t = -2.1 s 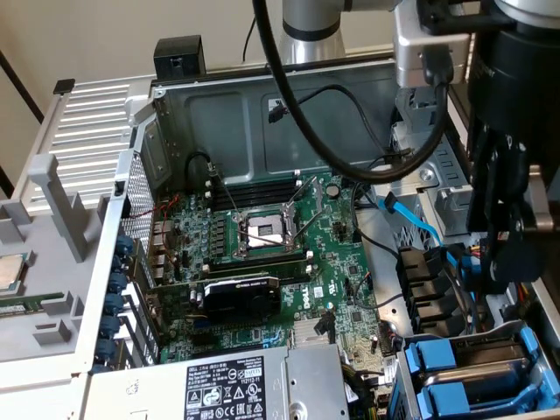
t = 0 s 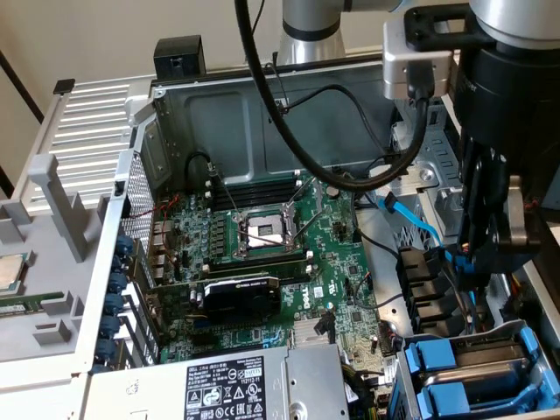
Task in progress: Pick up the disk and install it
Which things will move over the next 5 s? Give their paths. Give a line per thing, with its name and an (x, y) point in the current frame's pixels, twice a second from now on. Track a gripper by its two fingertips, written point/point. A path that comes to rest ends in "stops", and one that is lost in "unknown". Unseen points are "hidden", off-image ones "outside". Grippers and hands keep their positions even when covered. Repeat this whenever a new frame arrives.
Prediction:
black robot gripper: (466, 280)/(476, 288) (466, 282)/(476, 290) (467, 284)/(476, 292) (467, 287)/(477, 294) (468, 289)/(477, 296) (470, 289)/(479, 296) (472, 290)/(481, 297) (474, 291)/(482, 298) (476, 291)/(484, 298) (476, 294)/(485, 301) (478, 296)/(486, 302)

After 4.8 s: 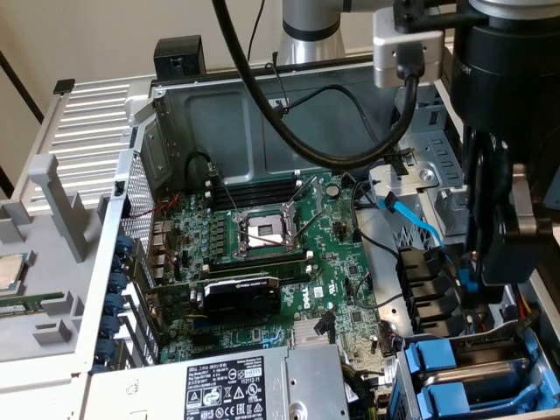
black robot gripper: (476, 297)/(485, 303) (481, 296)/(489, 302) (486, 291)/(495, 297) (493, 280)/(501, 286) (501, 270)/(508, 275) (501, 269)/(509, 274) (501, 269)/(509, 274) (501, 269)/(509, 274) (501, 269)/(508, 274) (499, 276)/(507, 282) (496, 285)/(504, 291)

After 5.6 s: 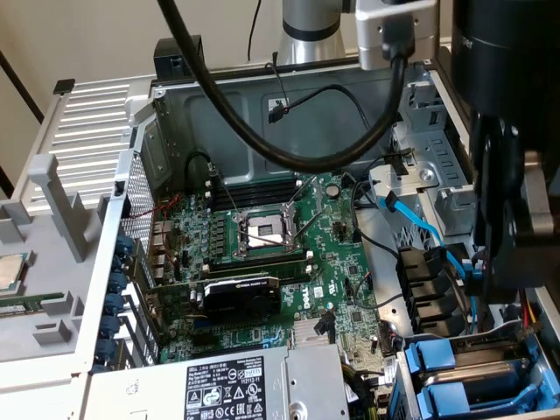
black robot gripper: (493, 296)/(501, 303) (494, 304)/(503, 312) (495, 311)/(506, 321) (496, 319)/(508, 330) (497, 327)/(510, 339) (499, 332)/(514, 346) (500, 337)/(517, 354) (501, 342)/(521, 361) (503, 347)/(524, 368) (507, 349)/(530, 372) (511, 351)/(536, 375)

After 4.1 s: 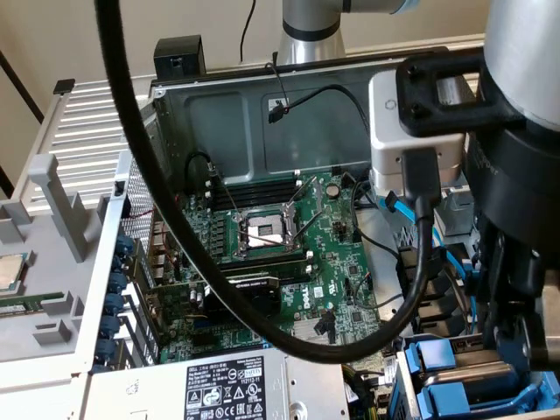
black robot gripper: (503, 348)/(525, 369) (507, 350)/(531, 372) (512, 351)/(538, 376) (516, 353)/(544, 379) (521, 354)/(550, 382) (521, 357)/(553, 387) (520, 361)/(555, 392) (520, 364)/(557, 398) (520, 366)/(557, 400) (521, 367)/(558, 403) (521, 369)/(558, 405)

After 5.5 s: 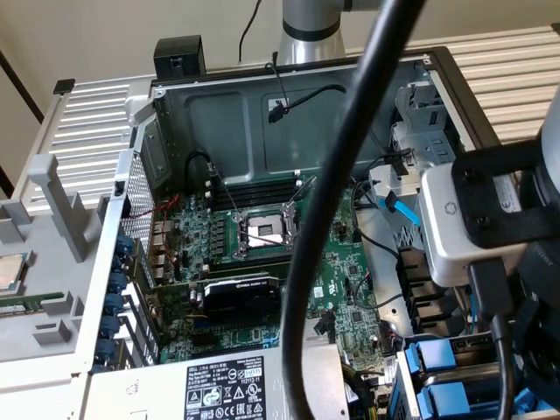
black robot gripper: (522, 371)/(558, 407) (522, 369)/(558, 405) (521, 363)/(558, 399) (520, 355)/(558, 390) (511, 351)/(555, 388) (502, 346)/(550, 385) (494, 342)/(545, 383) (485, 338)/(540, 380) (481, 334)/(539, 377) (480, 332)/(542, 374) (480, 329)/(544, 371)

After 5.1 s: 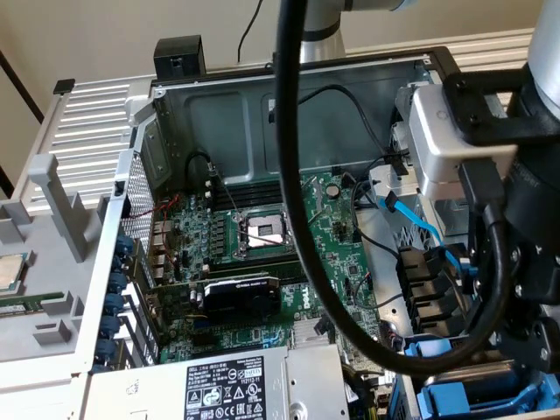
black robot gripper: (479, 329)/(544, 370) (479, 330)/(546, 366) (479, 331)/(548, 361) (479, 332)/(550, 356) (479, 333)/(551, 352) (481, 332)/(550, 346) stops

